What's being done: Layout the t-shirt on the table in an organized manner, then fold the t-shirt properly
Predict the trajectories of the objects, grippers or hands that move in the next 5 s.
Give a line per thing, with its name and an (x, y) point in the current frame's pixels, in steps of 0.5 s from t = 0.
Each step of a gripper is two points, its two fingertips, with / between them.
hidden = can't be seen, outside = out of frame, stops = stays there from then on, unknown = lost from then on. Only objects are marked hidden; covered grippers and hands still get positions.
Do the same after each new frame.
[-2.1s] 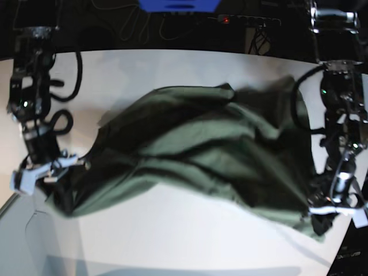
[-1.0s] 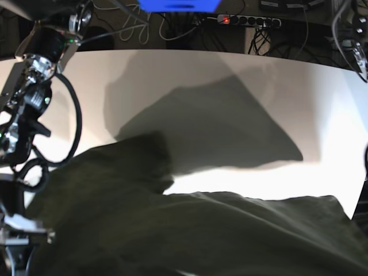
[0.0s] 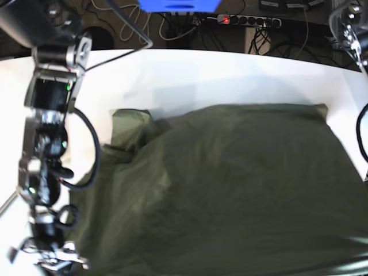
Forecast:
green t-shirt: (219, 198) (208, 187) (193, 183) (193, 183) (193, 183) (193, 183) (193, 183) (191, 179) (188, 168) (186, 152) (182, 141)
robot's left gripper: outside (357, 247)/(356, 247) (351, 223)/(340, 238) (343, 147)/(333, 161) (336, 130)/(325, 142) (324, 138)/(320, 143) (322, 139)/(322, 140) (322, 139)/(322, 140) (317, 141)/(316, 141) (350, 145)/(349, 146) (342, 195)/(341, 196)
robot's right gripper: outside outside (97, 251)/(77, 242) (112, 185)/(91, 181) (122, 142)/(101, 138) (112, 139)/(91, 136) (129, 136)/(112, 134) (135, 127)/(125, 127) (111, 107)/(110, 107) (56, 133)/(55, 133) (49, 208)/(48, 208)

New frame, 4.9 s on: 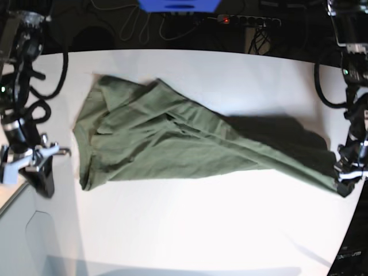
green t-shirt: (181, 141) (184, 141) (182, 141) (181, 141) (197, 154) (197, 211) (189, 239) (187, 231) (193, 184) (195, 166) (189, 190)
robot's left gripper: (345, 190)/(344, 190) (333, 184)/(333, 185) (329, 170)/(329, 171) (331, 161)/(330, 162) (334, 181)/(334, 182) (341, 272)/(341, 273) outside (345, 254)/(345, 255) (366, 194)/(366, 195) (362, 191)/(362, 192) (352, 237)/(352, 238)
robot's right gripper: (50, 192)/(49, 192) (93, 155)/(85, 155) (124, 97)/(105, 100) (123, 95)/(109, 96) (109, 141)/(109, 141) outside outside (53, 241)/(52, 241) (45, 183)/(45, 183) (61, 175)/(60, 175) (73, 231)/(72, 231)

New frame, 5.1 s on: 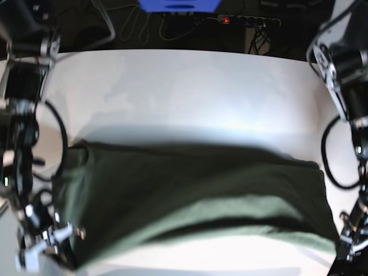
green t-shirt: (187, 195) (181, 264) (183, 237) (185, 209) (187, 181) (184, 167) (184, 162) (184, 162) (184, 162) (184, 162) (189, 160)
robot's left gripper: (344, 254)/(344, 255) outside outside (322, 228)/(322, 228) (333, 153)/(333, 154) (328, 122)/(327, 123) (327, 114)/(327, 115) (327, 114)/(327, 114) (327, 114)/(327, 115) (327, 115)/(327, 115) (339, 111)/(339, 112)
robot's right gripper: (73, 264)/(72, 264) outside outside (76, 218)/(75, 218) (80, 118)/(79, 118) (79, 99)/(72, 100) (63, 103)/(48, 103) (81, 129)/(66, 129) (89, 122)/(74, 122) (91, 122)/(88, 122) (82, 118)/(81, 118)

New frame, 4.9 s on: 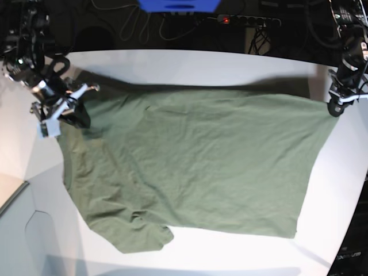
green t-shirt: (189, 161) (190, 154) (188, 159) (187, 164) (190, 172) (190, 175) (190, 177) stops
robot's left gripper: (336, 113)/(336, 114) (339, 107)/(339, 107) (339, 101)/(339, 102) (344, 141)/(344, 141) (338, 162)/(337, 163) (334, 171)/(334, 171) (334, 182)/(333, 183) (336, 195)/(336, 195) (335, 175)/(323, 195) (341, 140)/(327, 163) (332, 144)/(316, 165)
robot's right gripper: (87, 126)/(86, 127) (89, 69)/(89, 70) (85, 71)/(84, 71) (75, 129)/(74, 129) (89, 163)/(89, 163) (103, 178)/(102, 178) (102, 202)/(101, 202) (102, 202)/(101, 203) (121, 190)/(105, 197) (108, 164)/(89, 170) (113, 126)/(92, 135)

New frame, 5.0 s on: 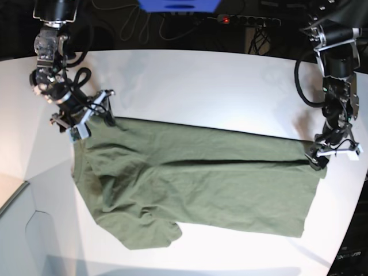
green t-shirt: (190, 178) (190, 178) (191, 175) (189, 186) (188, 174) (189, 138) (191, 130) stops
robot's left gripper: (332, 144)/(316, 165) (318, 151)/(318, 152) (319, 145)/(319, 145) (324, 165)/(324, 166) (331, 138)/(331, 138) (323, 91)/(323, 91) (325, 86)/(325, 87) (326, 77)/(318, 85) (355, 127)/(345, 140) (352, 148)/(340, 165) (332, 166)/(315, 179)
robot's right gripper: (113, 126)/(92, 135) (96, 124)/(76, 130) (95, 121)/(77, 124) (72, 159)/(71, 159) (67, 136)/(65, 136) (75, 85)/(73, 86) (75, 79)/(74, 80) (70, 80)/(56, 84) (61, 136)/(46, 138) (65, 138)/(51, 139) (64, 136)/(50, 138)

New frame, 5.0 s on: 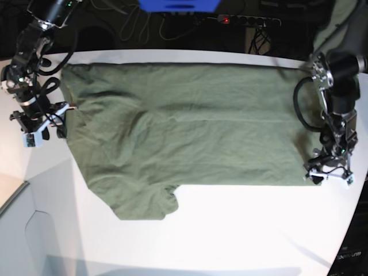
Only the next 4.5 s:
green t-shirt: (191, 130) (191, 130) (191, 130) (191, 130) (192, 126) (193, 118) (189, 111) (187, 106) stops
robot's left gripper: (332, 166)/(315, 179) (328, 159)/(311, 169) (319, 161)/(319, 162) (319, 161)/(318, 161) (327, 160)/(326, 161) (334, 153)/(334, 154) (322, 124)/(322, 125) (327, 116)/(326, 117) (325, 117)/(317, 122) (347, 136)/(334, 146)
robot's right gripper: (64, 136)/(50, 138) (63, 147)/(49, 148) (85, 170)/(71, 170) (100, 163)/(87, 164) (90, 152)/(90, 152) (71, 154)/(70, 154) (78, 123)/(77, 123) (71, 117)/(70, 117) (81, 112)/(66, 113) (68, 135)/(50, 136)

